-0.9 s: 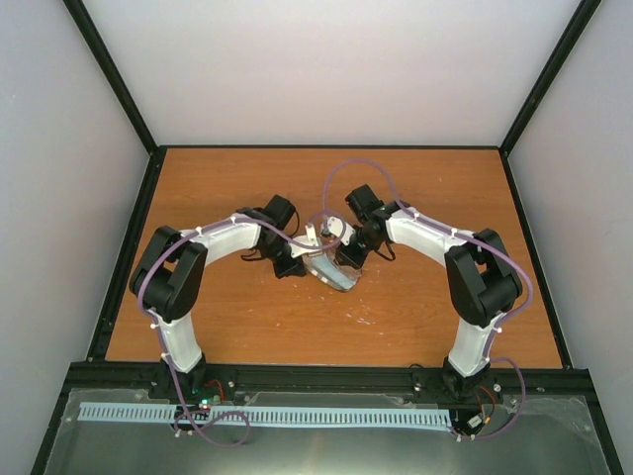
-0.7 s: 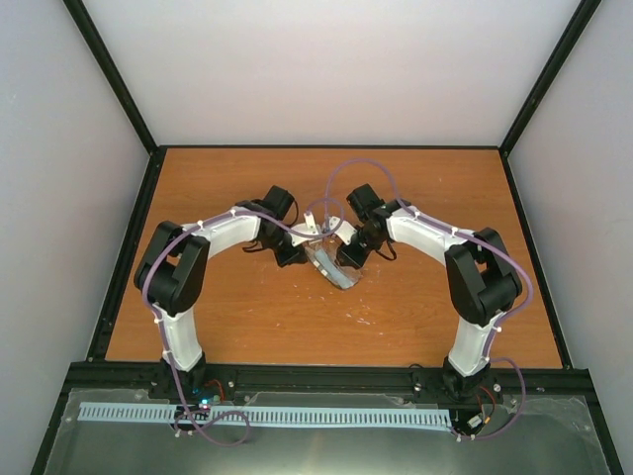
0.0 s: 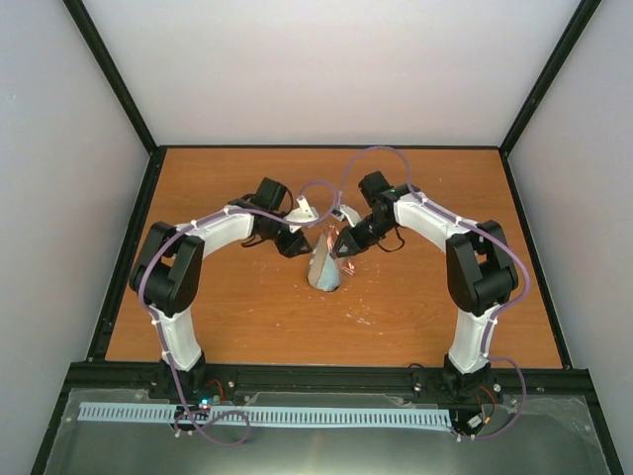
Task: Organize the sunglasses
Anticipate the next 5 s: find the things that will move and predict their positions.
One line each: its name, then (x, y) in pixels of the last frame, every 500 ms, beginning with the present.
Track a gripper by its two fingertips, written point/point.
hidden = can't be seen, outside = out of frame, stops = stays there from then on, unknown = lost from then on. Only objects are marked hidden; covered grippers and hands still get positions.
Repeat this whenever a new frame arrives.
plaid glasses case: (324, 263) (325, 263) (325, 263) (329, 263) (333, 264) (336, 264) (340, 264) (336, 265) (329, 265) stops
pink translucent sunglasses: (339, 251) (341, 252) (338, 258) (340, 261) (341, 262) (343, 263) (345, 264) (343, 264) (340, 263) (328, 263) (324, 263)
robot's left gripper: (301, 236)/(310, 250) (267, 205)/(278, 214) (267, 210)/(277, 217) (267, 211)/(278, 219) (268, 212)/(279, 220) (268, 212)/(279, 220) (269, 212)/(280, 220) (270, 212)/(280, 220) (286, 225)/(290, 228) (288, 250)/(290, 251) (295, 268)/(296, 269)
robot's right gripper: (333, 256)/(334, 255) (334, 254)/(336, 255) (331, 256)/(334, 257) (334, 266)/(337, 267) (338, 269)/(345, 271) (338, 263)/(348, 266) (346, 268)/(354, 270) (351, 267)/(353, 268) (352, 260)/(353, 260) stops

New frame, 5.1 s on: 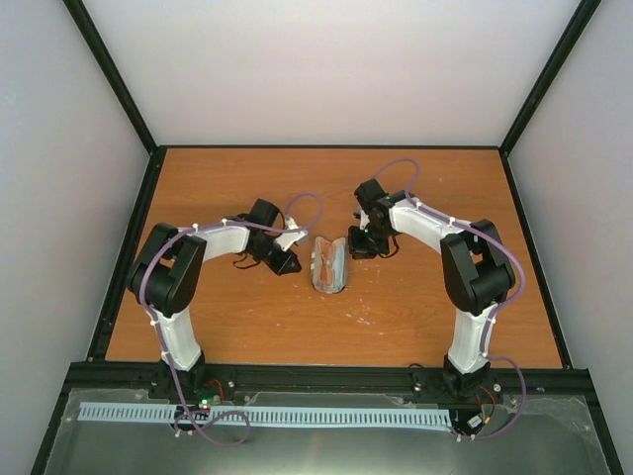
plaid glasses case: (329, 265) (331, 265) (334, 265) (335, 264) (334, 263) (331, 263) (327, 264) (330, 264) (332, 264) (351, 269) (360, 271)
robot's left gripper: (299, 269)/(300, 270) (314, 262)/(315, 263) (320, 263)/(321, 264) (320, 264)/(321, 265) (321, 263)/(321, 264) (322, 258)/(326, 262) (323, 239)/(330, 247) (307, 239)/(310, 242) (321, 255)/(323, 257) (331, 250)/(333, 252) (280, 203)/(303, 223)
robot's right gripper: (354, 257)/(354, 257) (351, 263)/(351, 263) (351, 261)/(352, 261) (349, 261)/(349, 261) (342, 259)/(343, 259) (341, 263)/(343, 263) (372, 255)/(383, 254) (383, 261)/(393, 261) (379, 261)/(389, 261) (380, 264)/(390, 264) (407, 257)/(421, 259)

